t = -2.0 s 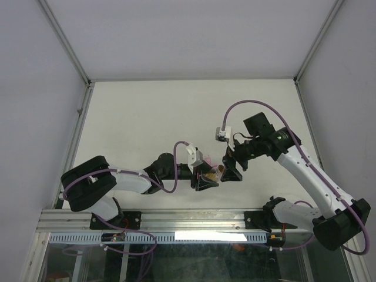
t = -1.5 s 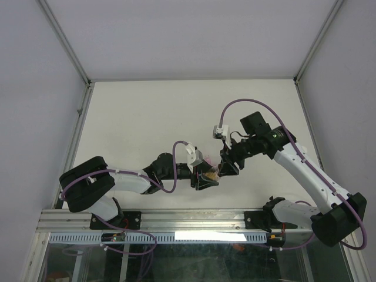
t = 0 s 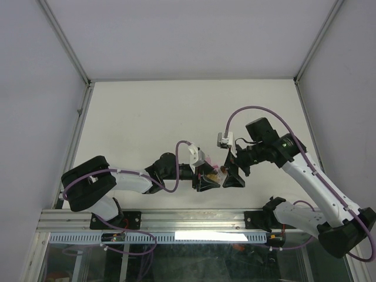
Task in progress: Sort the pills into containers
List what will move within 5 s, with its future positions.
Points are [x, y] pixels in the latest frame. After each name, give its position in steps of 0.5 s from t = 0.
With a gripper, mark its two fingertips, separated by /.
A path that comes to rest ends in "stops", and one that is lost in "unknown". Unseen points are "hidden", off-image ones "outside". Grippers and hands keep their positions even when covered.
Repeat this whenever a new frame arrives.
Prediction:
clear pill bottle: [216, 176] [215, 177] [216, 178] [217, 179] [215, 181] [209, 182] [203, 181] [202, 180] [204, 178] [205, 172] [212, 166]
small orange bottle cap: [223, 170] [223, 170] [224, 172] [227, 173] [232, 164] [237, 136] hidden [238, 120] stops
robot's left gripper: [219, 174]/[220, 184] [219, 174]/[220, 185] [220, 177]/[220, 187] [220, 178]/[221, 189] [218, 180]/[218, 191] [212, 180]/[213, 190] [207, 179]/[207, 190] [205, 178]/[206, 189] [208, 178]/[210, 189] [209, 168]/[212, 179] [215, 162]/[219, 173]
robot's right gripper: [223, 185]/[224, 167] [221, 176]/[222, 169] [224, 180]/[222, 171] [226, 179]/[222, 170] [229, 170]/[227, 160] [234, 134]/[239, 129] [236, 117]/[242, 115] [235, 117]/[242, 116] [234, 120]/[247, 118] [231, 132]/[238, 115] [230, 162]/[228, 140]

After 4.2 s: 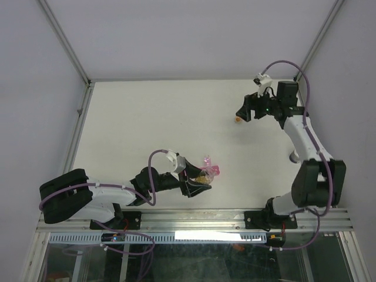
clear pill bottle: [205, 177] [206, 167] [217, 166] [220, 165] [221, 162] [223, 162] [227, 161] [234, 165] [237, 175] stops
robot's left gripper: [209, 174]/[211, 185] [210, 164]/[213, 175] [220, 161]/[225, 172] [223, 160]/[229, 170] [224, 158]/[231, 168] [224, 157]/[231, 166] [220, 156]/[233, 175] [204, 161]/[216, 181] [202, 162]/[214, 182] [207, 164]/[218, 185] [220, 164]/[229, 186]
robot's right gripper: [236, 114]/[248, 107] [231, 147]/[232, 128] [224, 170]/[222, 149] [220, 167]/[224, 149] [220, 166]/[223, 152] [219, 164]/[222, 155] [222, 163]/[224, 154] [231, 168]/[234, 158] [233, 178]/[234, 168] [232, 184]/[234, 167] [236, 157]/[245, 139]

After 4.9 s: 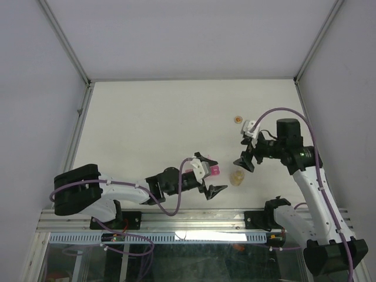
clear pill bottle: [237, 177] [237, 177] hidden hidden [237, 179] [223, 170] [222, 160] [227, 151] [228, 150] [228, 148] [231, 145]
robot's left gripper: [218, 163]/[227, 185] [231, 167]/[241, 185] [236, 169]/[245, 183] [235, 170]/[244, 183] [236, 173]/[242, 181] [219, 168]/[226, 175] [210, 151]/[216, 155] [220, 147]/[226, 150] [222, 147]/[227, 150] [222, 146]/[227, 149] [220, 145]/[230, 150]
robot's right gripper: [234, 162]/[241, 143] [248, 144]/[263, 136] [248, 143]/[263, 136] [247, 143]/[263, 136] [248, 143]/[263, 136] [244, 148]/[257, 137] [236, 169]/[239, 144] [225, 164]/[227, 140] [221, 156]/[225, 137] [220, 155]/[222, 142] [221, 155]/[224, 143]

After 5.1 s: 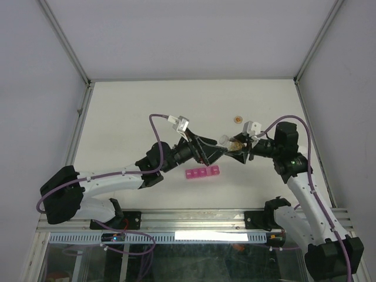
clear pill bottle: [231, 144] [262, 90] [277, 73] [247, 98] [227, 142] [226, 160] [222, 167] stops
robot's left gripper: [217, 142]/[227, 149] [193, 146]/[203, 156] [189, 148]/[200, 159] [187, 151]/[198, 163] [174, 154]/[190, 165] [166, 154]/[183, 164] [164, 152]/[181, 162] stops
robot's right gripper: [225, 152]/[228, 140] [249, 90]/[255, 79] [256, 85]/[259, 72] [236, 115]/[238, 102] [221, 153]/[222, 142] [223, 170]/[223, 159] [221, 174]/[220, 164] [221, 175]/[220, 165] [221, 175]/[221, 165] stops

